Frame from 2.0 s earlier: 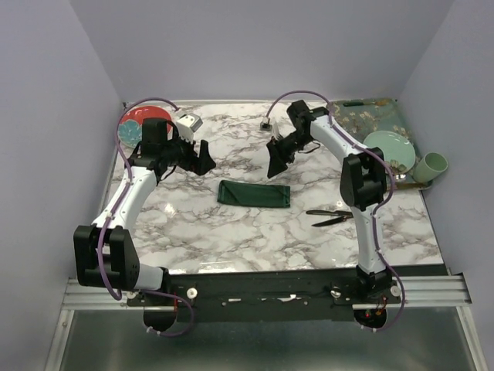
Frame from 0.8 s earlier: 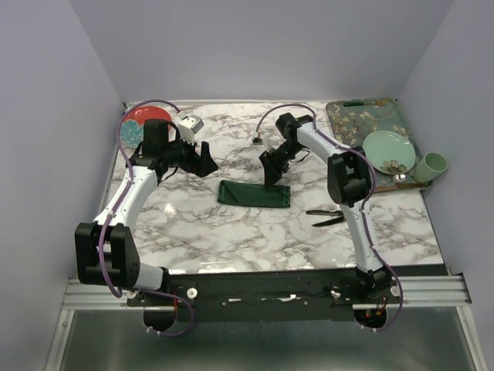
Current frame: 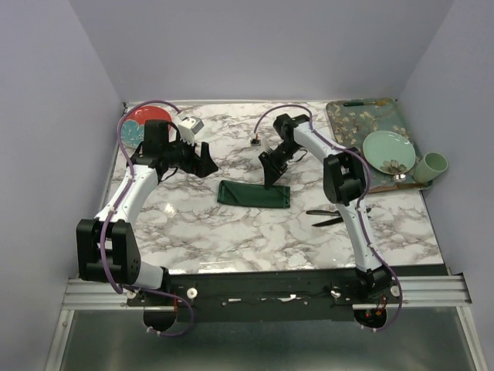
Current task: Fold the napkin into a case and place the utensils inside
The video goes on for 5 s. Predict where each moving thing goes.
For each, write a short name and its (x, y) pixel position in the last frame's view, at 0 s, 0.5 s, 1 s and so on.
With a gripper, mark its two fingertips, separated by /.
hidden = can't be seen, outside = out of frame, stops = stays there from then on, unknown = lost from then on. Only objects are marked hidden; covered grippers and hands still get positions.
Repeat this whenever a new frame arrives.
dark green folded napkin: (254, 194) (254, 196) (260, 171) (256, 174) (252, 177) (248, 188) (247, 199) (247, 199) (247, 201) (248, 205) (249, 207)
robot's left gripper: (202, 159)/(217, 167) (200, 159)/(216, 167) (199, 160)/(215, 167) (197, 164)/(213, 171) (187, 170)/(205, 175) (181, 180)/(199, 185) (183, 184)/(198, 189) (209, 187)/(210, 187) (221, 204)/(221, 204) (217, 196)/(220, 196) (214, 217)/(215, 219)
robot's right gripper: (265, 188)/(266, 187) (266, 189)/(266, 189) (270, 169)/(270, 169) (266, 176)/(266, 176) (265, 176)/(265, 176) (259, 195)/(259, 195) (258, 213)/(259, 198) (266, 193)/(272, 178) (272, 210)/(278, 204) (269, 207)/(276, 203) (268, 189)/(279, 184)

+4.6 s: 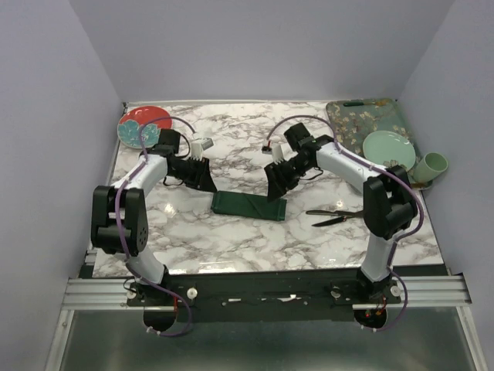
dark metal table knife: (338, 213) (338, 213) (338, 213) (338, 213) (338, 213) (338, 213) (338, 210) (337, 208) (336, 205) (332, 199) (332, 199)
dark metal table knife: (342, 218) (342, 218) (342, 218) (342, 218) (342, 218) (342, 218) (342, 218) (342, 218) (343, 230) (347, 261) (347, 261)
robot's left gripper: (215, 190)/(217, 191) (213, 219)/(215, 220) (223, 199)/(225, 200) (232, 189)/(233, 190) (237, 186)/(240, 188) (221, 159)/(229, 165) (223, 165)/(230, 171) (222, 167)/(230, 173) (222, 165)/(230, 170) (222, 145)/(232, 156) (228, 147)/(236, 160)
robot's right gripper: (268, 202)/(275, 197) (268, 191)/(279, 186) (269, 209)/(279, 207) (258, 231)/(268, 228) (256, 225)/(267, 222) (315, 204)/(322, 191) (331, 214)/(334, 204) (332, 214)/(334, 203) (330, 203)/(330, 203) (317, 174)/(317, 174) (324, 202)/(328, 191)

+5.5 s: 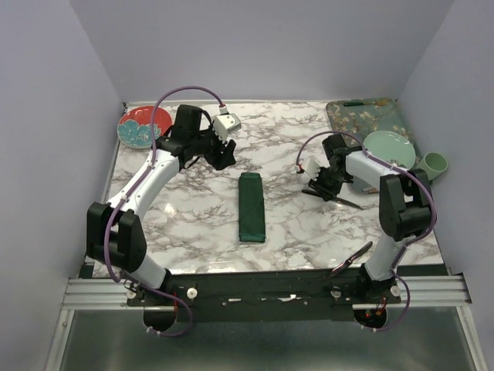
dark metal table knife: (332, 199) (318, 187) (302, 178) (292, 184) (291, 187) (292, 188) (293, 167) (277, 140) (244, 134) (235, 153) (240, 175)
robot's left gripper: (227, 150)/(236, 162) (228, 150)/(236, 162) (255, 154)/(257, 177) (288, 170)/(284, 188) (296, 176)/(291, 191) (298, 186)/(293, 195) (298, 188)/(297, 191) (276, 107)/(278, 109) (243, 128)/(246, 128) (235, 146)/(237, 146) (238, 168)/(240, 168)
robot's right gripper: (326, 200)/(328, 194) (323, 193)/(323, 193) (298, 171)/(298, 171) (286, 177)/(286, 177) (287, 179)/(287, 179) (287, 180)/(287, 180) (289, 171)/(289, 178) (332, 125)/(339, 129) (339, 125)/(354, 126) (337, 131)/(353, 132) (336, 136)/(351, 137)

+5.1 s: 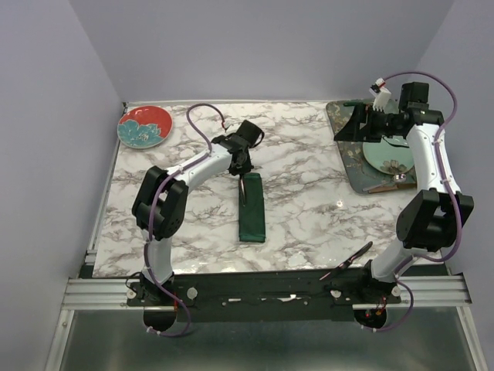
dark metal table knife: (242, 179) (243, 186) (243, 191) (244, 195) (244, 199) (245, 202) (246, 206) stops
robot's left gripper: (240, 172)/(243, 171) (241, 179)/(244, 179) (241, 182)/(243, 181) (244, 191)/(246, 191) (244, 197)/(246, 196) (244, 199)/(247, 199) (245, 200)/(248, 200) (247, 200)/(249, 200) (247, 201)/(249, 201) (246, 203)/(248, 202) (245, 205)/(247, 205)
robot's right gripper: (336, 138)/(350, 139) (335, 145)/(349, 146) (334, 148)/(348, 148) (333, 151)/(347, 152) (333, 154)/(347, 155) (330, 159)/(343, 160) (284, 173)/(290, 175) (265, 180)/(270, 183) (257, 183)/(262, 186) (256, 183)/(258, 184) (255, 182)/(257, 183)

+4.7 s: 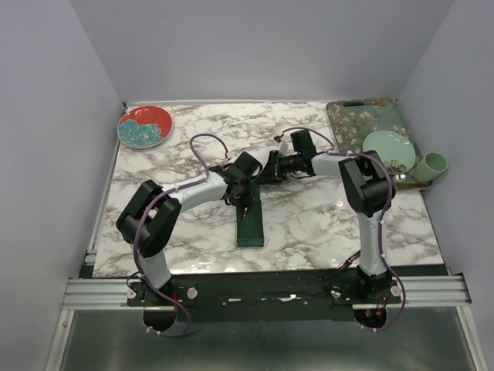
robot's left gripper: (245, 204)/(248, 203) (245, 206)/(247, 205) (238, 198)/(250, 196) (230, 163)/(244, 162) (226, 146)/(240, 147) (223, 142)/(236, 143) (221, 143)/(234, 144) (221, 146)/(234, 147) (222, 145)/(235, 145) (242, 136)/(253, 139) (271, 130)/(280, 135)
robot's right gripper: (255, 182)/(257, 183) (255, 182)/(257, 183) (254, 181)/(258, 183) (284, 150)/(295, 150) (361, 178)/(374, 177) (378, 182)/(388, 183) (384, 178)/(391, 181) (387, 181)/(393, 184) (386, 179)/(391, 183) (383, 173)/(387, 177) (383, 180)/(385, 184)

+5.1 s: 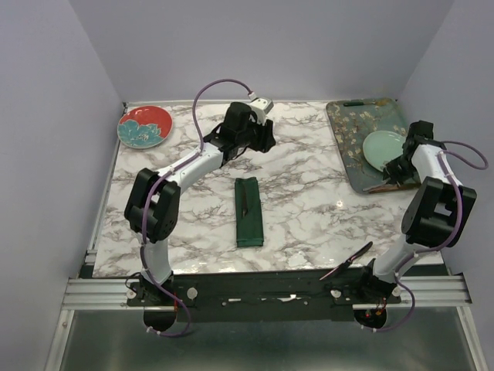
robot's left gripper: (266, 138)/(275, 142) (256, 139)/(265, 143) (253, 140)/(263, 142) (248, 137)/(258, 138) (244, 135)/(253, 136) (238, 134)/(247, 134) (236, 137)/(245, 137) (234, 139)/(243, 139) (231, 135)/(241, 135) (228, 135)/(237, 135) (224, 138)/(233, 137)
robot's right gripper: (386, 181)/(388, 183) (389, 184)/(392, 190) (387, 181)/(390, 185) (385, 182)/(389, 186) (388, 184)/(391, 187) (389, 185)/(394, 189) (380, 178)/(386, 180) (346, 129)/(357, 129) (328, 139)/(339, 137) (326, 152)/(335, 150) (328, 142)/(338, 140)

